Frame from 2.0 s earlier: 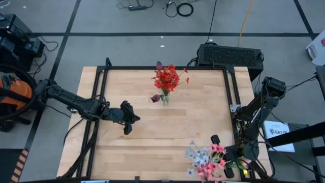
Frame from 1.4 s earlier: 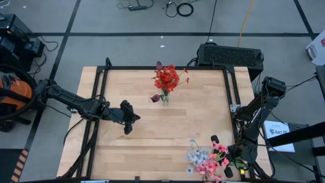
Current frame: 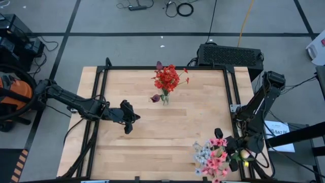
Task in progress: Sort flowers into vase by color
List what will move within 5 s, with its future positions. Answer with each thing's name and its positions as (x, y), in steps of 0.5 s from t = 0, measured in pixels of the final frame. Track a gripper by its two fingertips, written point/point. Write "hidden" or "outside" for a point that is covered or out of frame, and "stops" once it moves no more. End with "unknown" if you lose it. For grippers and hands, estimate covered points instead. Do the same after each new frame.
robot's left gripper: (140, 117)/(140, 117) (140, 116)/(140, 116) (142, 115)/(142, 116) (157, 125)/(157, 126) (178, 142)/(178, 143) (198, 154)/(199, 157) (210, 161)/(210, 169) (216, 157)/(216, 165) (217, 159)/(216, 167) stops
robot's right gripper: (208, 157)/(207, 152) (209, 156)/(207, 152) (212, 158)/(211, 157) (211, 156)/(211, 156) (211, 156)/(211, 156) (211, 156)/(211, 156) (211, 156)/(211, 156) (211, 156)/(211, 156) (210, 153)/(210, 153) (211, 155)/(210, 154) (211, 160)/(210, 159)

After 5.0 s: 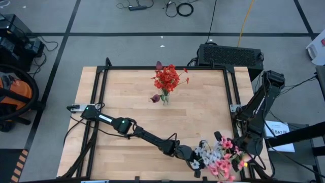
pink tulip with green stem: (236, 161) (235, 159) (236, 156) (237, 155) (237, 154) (235, 151) (233, 148) (237, 143) (239, 134) (242, 127) (243, 125)
pink vase with pink and blue flowers: (218, 159) (220, 158) (225, 158) (226, 156) (224, 155) (222, 154) (223, 154) (227, 154) (229, 153) stops
robot's left gripper: (217, 161)/(216, 165) (215, 161)/(214, 165) (216, 157)/(216, 162) (217, 157)/(217, 162) (216, 157)/(215, 162) (206, 152)/(206, 156) (203, 148)/(203, 153) (208, 151)/(208, 155) (214, 154)/(214, 158) stops
robot's right gripper: (211, 160)/(210, 159) (212, 159)/(210, 154) (216, 157)/(212, 151) (220, 157)/(215, 151) (215, 157)/(211, 151) (210, 152)/(207, 145) (208, 150)/(204, 144) (216, 150)/(211, 144) (219, 142)/(215, 136) (224, 136)/(220, 131) (224, 134)/(220, 129)

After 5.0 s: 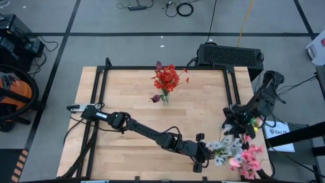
pink tulip with green stem: (243, 125) (247, 120) (237, 118) (226, 115) (223, 116) (219, 118) (211, 120) stops
pink vase with pink and blue flowers: (230, 154) (233, 155) (233, 155) (234, 155) (234, 155) (234, 155) (232, 154) (225, 148) (214, 141) (202, 138) (208, 144)
robot's left gripper: (214, 153)/(214, 158) (214, 154)/(214, 158) (214, 154)/(214, 159) (214, 154)/(214, 159) (214, 154)/(214, 159) (214, 154)/(214, 159) (216, 154)/(215, 159) (210, 151)/(210, 155) (193, 135)/(194, 139) (196, 143)/(196, 148) (201, 148)/(201, 153)
robot's right gripper: (224, 134)/(220, 129) (228, 132)/(225, 128) (220, 107)/(219, 103) (213, 101)/(215, 96) (211, 98)/(215, 90) (209, 98)/(210, 97) (209, 102)/(212, 95) (211, 108)/(212, 102) (215, 110)/(215, 105) stops

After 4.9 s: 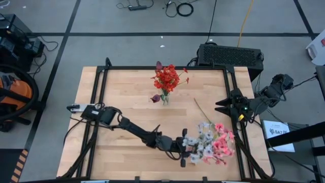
robot's left gripper: (201, 147)/(201, 152) (201, 147)/(201, 152) (201, 146)/(201, 151) (202, 144)/(202, 149) (202, 143)/(202, 149) (202, 141)/(202, 149) (200, 143)/(200, 151) (201, 144)/(201, 153) (201, 144)/(200, 153) (200, 143)/(199, 151) (195, 143)/(194, 152)

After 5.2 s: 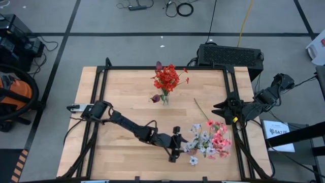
pink tulip with green stem: (211, 120) (211, 120) (211, 120) (211, 120) (211, 120) (211, 120) (211, 120) (209, 120) (209, 116) (224, 80) (201, 93)
robot's left gripper: (190, 143)/(189, 151) (172, 134)/(171, 142) (155, 127)/(154, 134) (147, 126)/(146, 133) (148, 121)/(148, 129) (148, 120)/(149, 127) (148, 120)/(149, 127) (149, 121)/(149, 128) (150, 121)/(150, 128) (153, 120)/(153, 128) (157, 117)/(156, 126)
robot's right gripper: (212, 111)/(213, 106) (214, 108)/(217, 104) (220, 113)/(224, 111) (220, 116)/(224, 114) (219, 117)/(225, 114) (212, 123)/(218, 120) (209, 125)/(214, 121) (210, 129)/(214, 125) (212, 124)/(213, 123) (221, 89)/(221, 89) (209, 71)/(209, 71)

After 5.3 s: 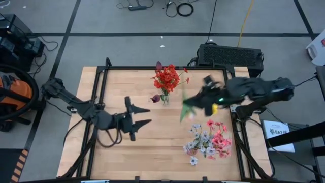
pink tulip with green stem: (187, 101) (167, 129) (154, 145) (153, 142) (152, 142) (153, 140) (154, 137) (157, 133) (159, 129) (161, 130) (162, 132)
robot's left gripper: (151, 110)/(152, 120) (141, 127)/(144, 133) (149, 140)/(151, 145) (155, 133)/(154, 137) (155, 133)/(155, 134) (157, 130)/(157, 130) (158, 128)/(158, 128) (162, 127)/(162, 127) (163, 125)/(164, 125) (166, 129)/(166, 129) (169, 128)/(169, 128)
robot's right gripper: (184, 100)/(184, 100) (157, 136)/(157, 136) (156, 151)/(156, 151) (154, 148)/(154, 148) (153, 145)/(153, 145) (153, 143)/(153, 143) (155, 132)/(157, 130) (186, 113)/(187, 109) (219, 96)/(222, 92) (210, 109)/(209, 104) (206, 110)/(206, 106)

